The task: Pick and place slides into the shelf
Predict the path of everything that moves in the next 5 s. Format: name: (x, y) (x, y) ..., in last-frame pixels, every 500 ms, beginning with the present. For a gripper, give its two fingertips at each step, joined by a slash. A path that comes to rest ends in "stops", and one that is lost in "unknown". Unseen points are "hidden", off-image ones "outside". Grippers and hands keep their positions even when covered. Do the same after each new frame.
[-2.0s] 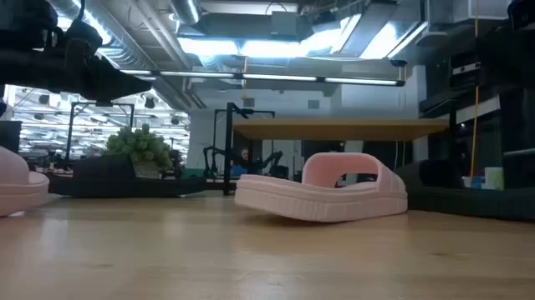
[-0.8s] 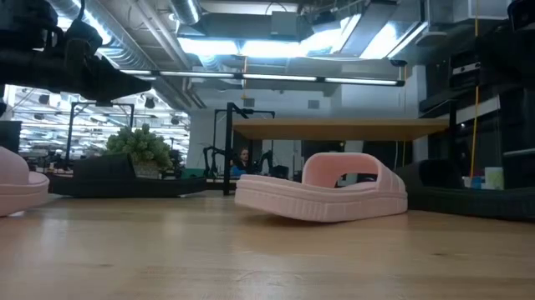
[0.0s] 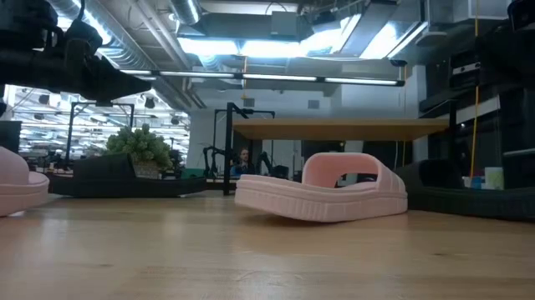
robot's left gripper: (149, 86)/(149, 86) (149, 86)/(149, 86) (149, 87)/(149, 87) (149, 87)/(149, 87) (149, 87)/(149, 87) (149, 86)/(149, 86) (149, 87)/(149, 87) (149, 86)/(149, 86) (149, 87)/(149, 87) (149, 83)/(149, 83) (139, 68)/(139, 68)
robot's right gripper: (488, 27)/(480, 30) (488, 27)/(480, 30) (488, 27)/(480, 30) (488, 27)/(480, 30) (488, 27)/(480, 30) (488, 27)/(480, 30) (488, 27)/(480, 30) (488, 27)/(480, 30) (488, 27)/(480, 30) (488, 25)/(480, 29) (464, 42)/(463, 43)

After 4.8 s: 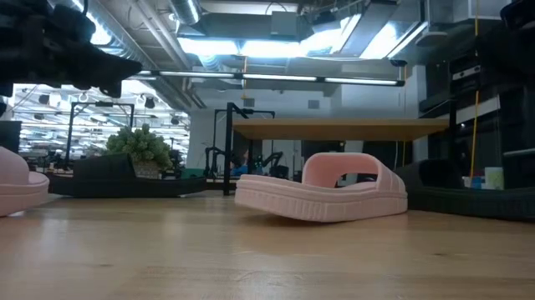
robot's left gripper: (139, 67)/(139, 67) (144, 61)/(144, 61) (159, 55)/(159, 55) (157, 56)/(157, 56) (163, 55)/(163, 55) (163, 54)/(163, 54) (163, 54)/(163, 54) (163, 54)/(163, 54) (153, 44)/(153, 44) (140, 33)/(140, 33) (145, 45)/(145, 45)
robot's right gripper: (485, 27)/(478, 30) (447, 27)/(446, 28) (417, 32)/(417, 32) (419, 56)/(419, 56) (459, 76)/(459, 76) (485, 72)/(485, 72) (497, 72)/(497, 72) (499, 76)/(499, 76) (504, 76)/(504, 76) stops

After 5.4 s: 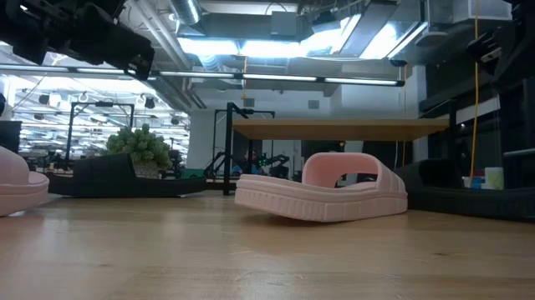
black slide sandal: (468, 193) (468, 193) (468, 193) (468, 193) (468, 193) (468, 193) (468, 193) (468, 191) (467, 190) (466, 184) (464, 159)
robot's right gripper: (504, 74)/(502, 74) (504, 72)/(501, 73) (495, 75)/(493, 76) (484, 76)/(466, 81) (469, 106)/(450, 106) (465, 130)/(446, 126) (453, 153)/(438, 145) (441, 165)/(429, 154) (432, 160)/(428, 156) (431, 159)/(431, 159) (434, 136)/(434, 136)

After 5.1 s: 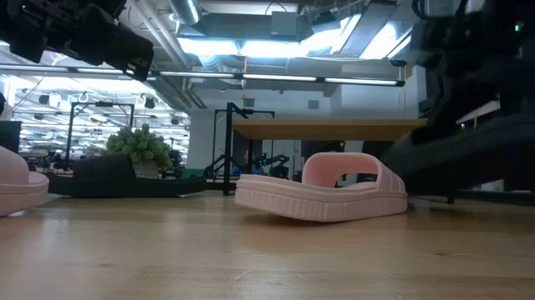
black slide sandal: (464, 154) (428, 82) (357, 64) (315, 86) (286, 97) (275, 101) (272, 104) (271, 105) (269, 106) (266, 109) (261, 109)
robot's right gripper: (432, 127)/(432, 127) (400, 69)/(400, 69) (350, 46)/(350, 46) (312, 62)/(312, 62) (287, 82)/(287, 81) (274, 86)/(274, 86) (278, 93)/(278, 93) (276, 94)/(276, 94) (274, 97)/(274, 97) (267, 96)/(268, 95) (262, 95)/(267, 92)

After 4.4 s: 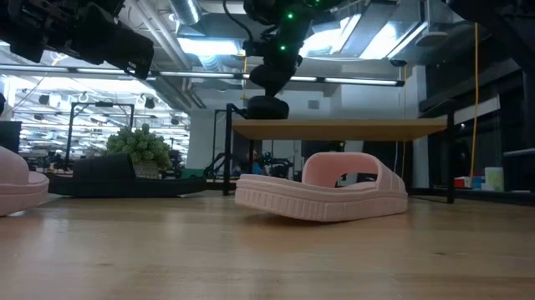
robot's left gripper: (148, 43)/(148, 43) (148, 43)/(148, 43) (148, 43)/(148, 43) (148, 43)/(148, 43) (146, 42)/(146, 42) (139, 36)/(139, 36) (151, 41)/(151, 41) (152, 41)/(152, 41) (135, 30)/(135, 30) (101, 94)/(101, 94) (83, 121)/(83, 121)
robot's right gripper: (269, 96)/(269, 96) (263, 96)/(267, 92) (260, 93)/(264, 89) (261, 51)/(262, 50) (274, 55)/(275, 55) (293, 64)/(293, 64) (350, 60)/(350, 61) (369, 36)/(368, 37) (369, 36)/(369, 37) (368, 38)/(368, 38) (348, 64)/(348, 64)

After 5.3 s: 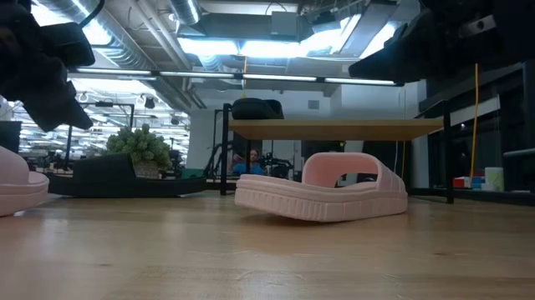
black slide sandal: (122, 179) (122, 179) (123, 179) (124, 179) (124, 179) (128, 179) (131, 179) (134, 179) stops
robot's left gripper: (88, 124)/(88, 124) (80, 145)/(77, 138) (78, 159)/(76, 155) (70, 172)/(69, 168) (77, 168)/(77, 165) (92, 165)/(91, 162) (96, 166)/(97, 162) (99, 162)/(99, 161) (102, 158)/(102, 156) (104, 158)/(109, 151) (99, 166)/(105, 158)
robot's right gripper: (348, 64)/(348, 64) (348, 63)/(347, 64) (339, 70)/(339, 70) stops

